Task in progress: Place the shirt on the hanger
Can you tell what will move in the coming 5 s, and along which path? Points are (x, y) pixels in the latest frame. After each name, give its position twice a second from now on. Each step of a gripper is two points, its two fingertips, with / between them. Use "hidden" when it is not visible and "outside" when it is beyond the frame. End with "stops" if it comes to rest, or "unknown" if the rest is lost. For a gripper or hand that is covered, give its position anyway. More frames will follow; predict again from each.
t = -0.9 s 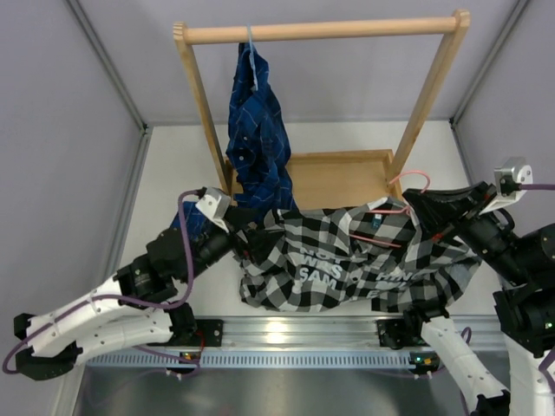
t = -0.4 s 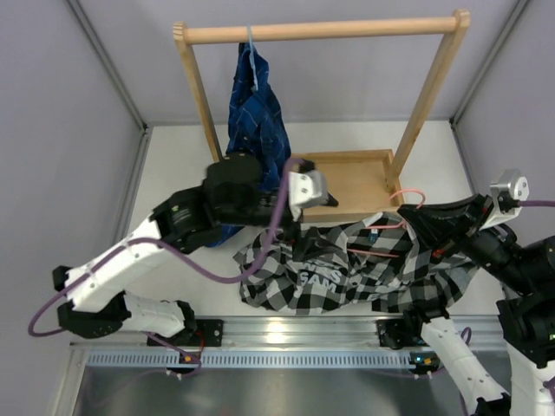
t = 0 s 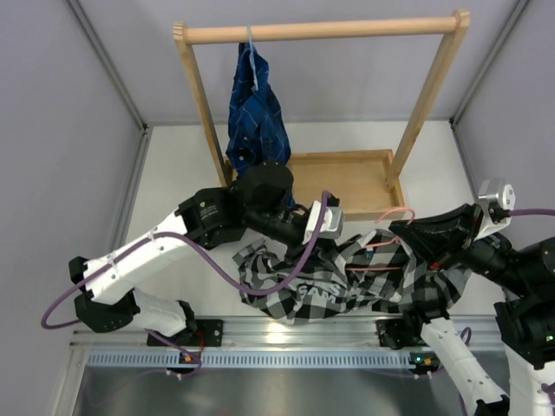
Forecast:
black-and-white checked shirt: (351, 279) (351, 280) (345, 283) (343, 286) (338, 285) (336, 278) (374, 245) (378, 184) (361, 173) (351, 178) (351, 166)
pink hanger: (388, 252) (384, 256) (371, 260) (365, 262) (361, 263) (370, 255) (445, 233) (429, 140) (394, 116) (382, 119) (380, 95)
robot's left gripper: (340, 255)/(337, 268) (350, 261)/(350, 262) (335, 262)/(335, 263) (328, 265)/(328, 266) (325, 265)/(324, 266) (330, 242)/(330, 252) (260, 162)/(289, 196) (205, 187)/(236, 207) (219, 198)/(251, 219) (193, 187)/(228, 198) (166, 188)/(200, 185)
robot's right gripper: (390, 223)/(390, 222) (386, 230)/(386, 229) (393, 287)/(408, 248) (406, 298)/(420, 260) (388, 288)/(397, 254) (393, 270)/(393, 269) (444, 255)/(444, 254) (532, 175)/(534, 174) (380, 173)/(381, 173) (393, 147)/(394, 146) (376, 129)/(377, 129)

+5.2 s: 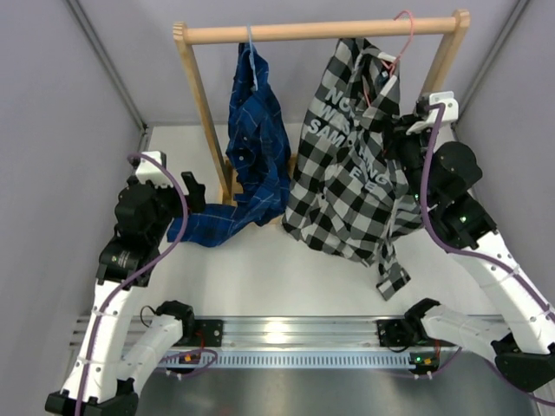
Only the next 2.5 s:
pink hanger: (380, 83) (368, 80) (366, 85) stops
robot's left gripper: (169, 188)/(203, 186) (171, 189)/(204, 186) (145, 197)/(180, 188) (145, 223)/(178, 213) (151, 222)/(184, 214) (154, 222)/(187, 215)
robot's right gripper: (384, 115)/(385, 115) (362, 110)/(379, 108) (398, 158)/(438, 156) (425, 217)/(466, 218) stops

